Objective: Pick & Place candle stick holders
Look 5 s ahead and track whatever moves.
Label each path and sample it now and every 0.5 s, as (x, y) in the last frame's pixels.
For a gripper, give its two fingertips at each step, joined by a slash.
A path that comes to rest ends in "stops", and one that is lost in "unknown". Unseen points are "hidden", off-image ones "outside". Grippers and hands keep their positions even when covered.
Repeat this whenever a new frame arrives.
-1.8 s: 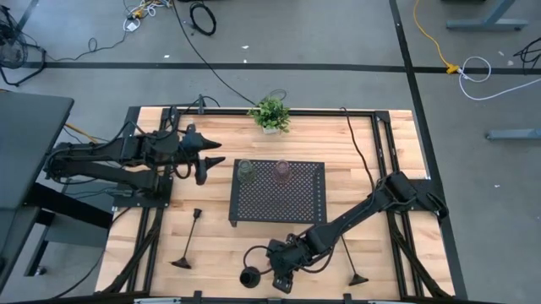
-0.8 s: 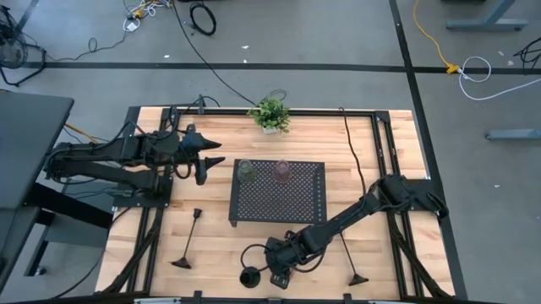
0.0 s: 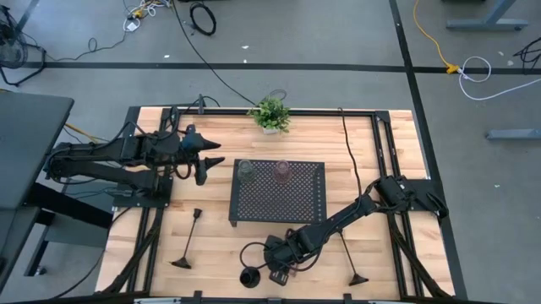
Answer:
pink glass candle holder: (289, 265) (289, 265) (289, 265) hidden (285, 241) (297, 227) (308, 219) (322, 208) (327, 191) (315, 183) (313, 181)
robot's right gripper: (277, 266)/(280, 260) (278, 269)/(280, 262) (276, 267)/(278, 261) (274, 259)/(276, 252) (276, 240)/(279, 233) (287, 222)/(292, 215) (301, 213)/(306, 207) (315, 200)/(320, 195) (326, 181)/(330, 177) (308, 176)/(312, 171) (308, 177)/(310, 171)

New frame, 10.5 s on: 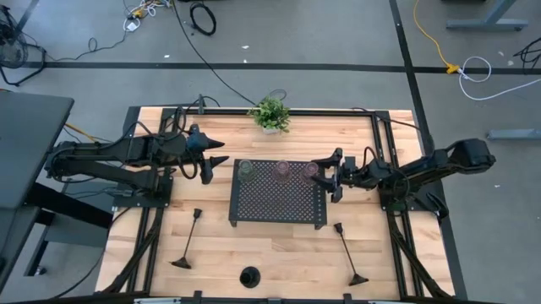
robot's right gripper: (310, 176)/(311, 162) (316, 175)/(316, 160) (331, 197)/(327, 185) (337, 232)/(332, 224) (341, 256)/(341, 253) (348, 264)/(351, 262) (343, 247)/(347, 245) (340, 242)/(344, 241) (342, 238)/(346, 237) stops

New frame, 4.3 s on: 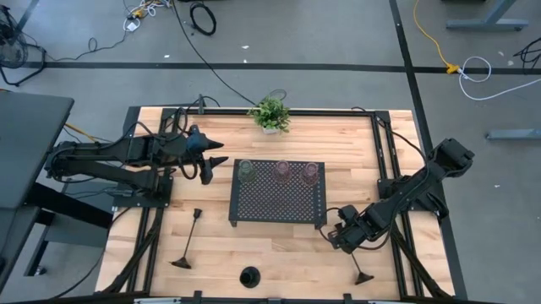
black metal candlestick holder: (353, 255) (355, 253) (359, 247) (360, 231) (356, 209) (349, 190) (335, 195) (320, 204) (315, 207) (312, 204) (311, 203)
robot's right gripper: (344, 238)/(348, 237) (344, 242)/(348, 240) (346, 236)/(346, 236) (350, 217)/(350, 217) (347, 196)/(347, 196) (342, 175)/(342, 175) (339, 169)/(339, 169) (317, 195)/(317, 195) (310, 199)/(310, 199) (310, 197)/(310, 197) (314, 195)/(314, 195)

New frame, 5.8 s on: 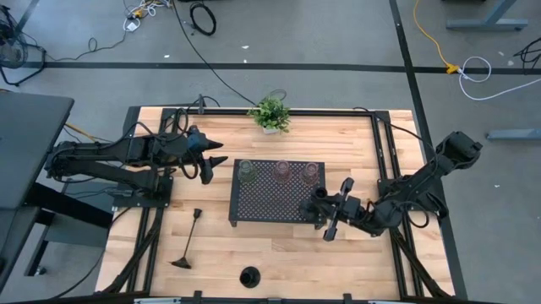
robot's left gripper: (224, 146)/(228, 157) (224, 146)/(228, 157) (224, 146)/(228, 157) (224, 146)/(228, 157) (220, 159)/(224, 169) (199, 186)/(205, 193) (190, 211)/(197, 218) (186, 232)/(194, 237) (184, 239)/(192, 244) (187, 240)/(191, 242) (190, 240)/(190, 240)
robot's right gripper: (310, 196)/(310, 196) (309, 196)/(309, 194) (309, 196)/(309, 194) (307, 201)/(311, 190) (307, 207)/(314, 189) (311, 206)/(319, 189) (311, 206)/(319, 189) (312, 207)/(320, 190) (313, 211)/(321, 193) stops

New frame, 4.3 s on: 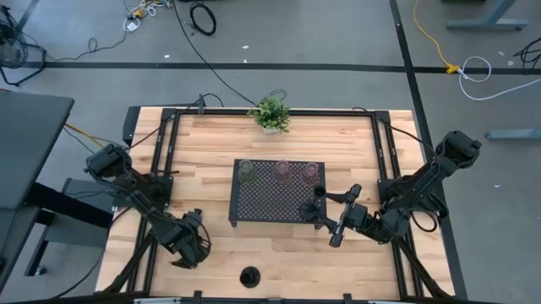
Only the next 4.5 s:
black metal candlestick holder: (188, 241) (190, 235) (193, 230) (198, 223) (207, 214) (211, 211) (214, 205) (205, 187) (190, 193) (192, 205)
robot's left gripper: (186, 239)/(193, 243) (190, 241)/(190, 241) (190, 239)/(190, 239) (201, 221)/(201, 221) (212, 207)/(212, 207) (217, 207)/(217, 207) (220, 199)/(220, 199) (215, 184)/(215, 184) (192, 191)/(192, 191) (196, 203)/(196, 203)

